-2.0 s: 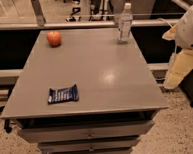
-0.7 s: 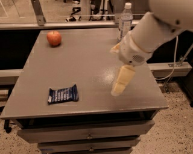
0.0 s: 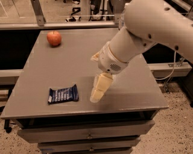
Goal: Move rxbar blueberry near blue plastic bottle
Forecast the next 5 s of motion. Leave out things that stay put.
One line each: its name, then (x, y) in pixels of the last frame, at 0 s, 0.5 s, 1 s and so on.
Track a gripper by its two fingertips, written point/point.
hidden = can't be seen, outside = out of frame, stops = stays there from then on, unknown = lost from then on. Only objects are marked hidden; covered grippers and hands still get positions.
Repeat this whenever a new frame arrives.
dark blue rxbar snack bar: (63, 95) (63, 95) (63, 95) (63, 95) (63, 95) (63, 95) (62, 95) (66, 81) (78, 81) (82, 86) (82, 86)
robot gripper: (93, 101)/(91, 59) (88, 106)/(84, 64) (77, 110)/(71, 69) (70, 112)/(63, 73) (67, 112)/(59, 83) (65, 109)/(60, 87) (63, 100)/(61, 87) (64, 78)/(62, 76) (72, 68)/(70, 65) (86, 59)/(84, 56) (95, 57)/(93, 54)

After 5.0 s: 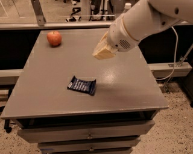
dark blue rxbar snack bar: (82, 86) (82, 86) (82, 86) (82, 86) (82, 86) (82, 85) (82, 83) (84, 83) (88, 81) (97, 75) (107, 76)
robot gripper: (95, 57)/(93, 54) (88, 68)/(87, 61) (81, 82)/(86, 58) (82, 91)/(90, 53) (82, 97)/(88, 57) (80, 93)/(84, 67) (80, 88)/(81, 76) (82, 87)/(83, 77) (86, 84)/(85, 78) (96, 68)/(94, 65) (105, 53)/(103, 50)

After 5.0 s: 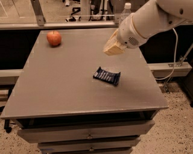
dark blue rxbar snack bar: (107, 76) (107, 76) (107, 76) (107, 76) (107, 76) (107, 76) (107, 76) (107, 76) (107, 74) (109, 72) (111, 67)
robot gripper: (105, 53)/(103, 50) (105, 54)/(103, 52) (104, 59)/(103, 57) (104, 66)/(104, 57) (105, 77)/(110, 51) (107, 84)/(114, 50) (107, 87)/(115, 54) (107, 84)/(112, 62) (107, 78)/(109, 68) (109, 76)/(111, 66) (111, 71)/(113, 60)

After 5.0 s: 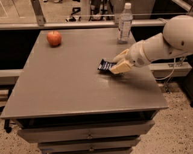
dark blue rxbar snack bar: (111, 67) (116, 50) (118, 45) (124, 40) (129, 38) (132, 40) (132, 43) (133, 45) (132, 47) stops
robot gripper: (111, 71)/(113, 60) (116, 54)/(118, 43) (118, 48)/(119, 38) (125, 43)/(126, 33) (129, 42)/(131, 32) (132, 43)/(134, 34) (133, 46)/(135, 37) (134, 47)/(135, 39) (132, 50)/(135, 40) (133, 56)/(139, 34) (137, 55)/(145, 30)

